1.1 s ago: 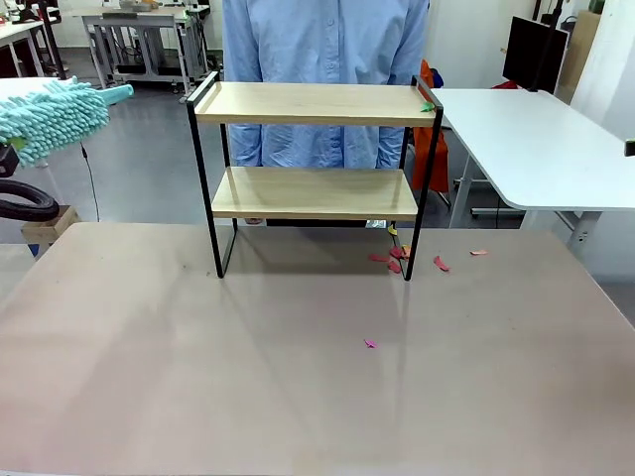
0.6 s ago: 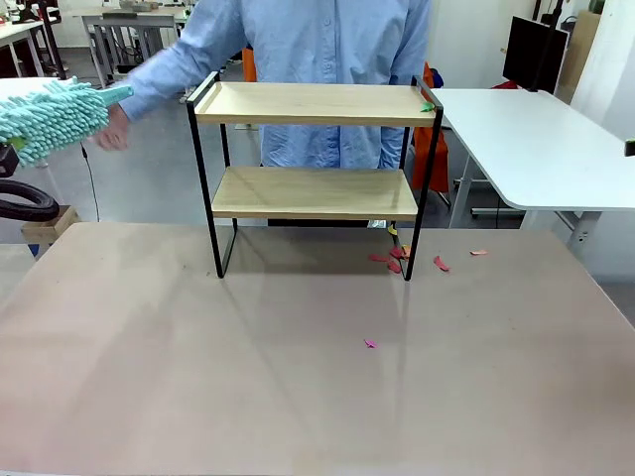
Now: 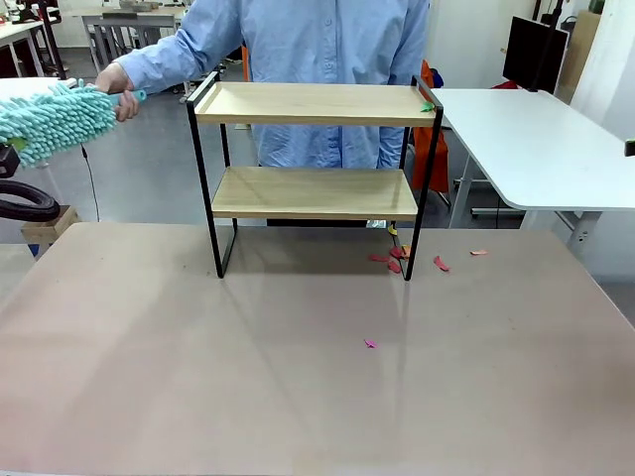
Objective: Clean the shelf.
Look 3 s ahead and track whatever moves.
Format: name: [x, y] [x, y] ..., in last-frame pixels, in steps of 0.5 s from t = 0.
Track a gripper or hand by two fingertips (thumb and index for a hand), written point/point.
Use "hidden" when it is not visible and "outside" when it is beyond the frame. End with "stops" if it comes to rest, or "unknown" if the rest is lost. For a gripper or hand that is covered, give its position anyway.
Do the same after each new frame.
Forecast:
turquoise microfiber duster: [57, 120] [58, 122] [61, 125] [68, 125] [79, 128] [66, 129] hidden
human hand: [97, 96]/[117, 112] [101, 98]/[120, 114] [104, 95]/[123, 111] [113, 95]/[132, 112] [127, 100]/[145, 119] [139, 109]/[153, 127] [254, 150]/[248, 155]
robot's left gripper: [18, 138]/[9, 137] [24, 141]/outside outside outside outside stops

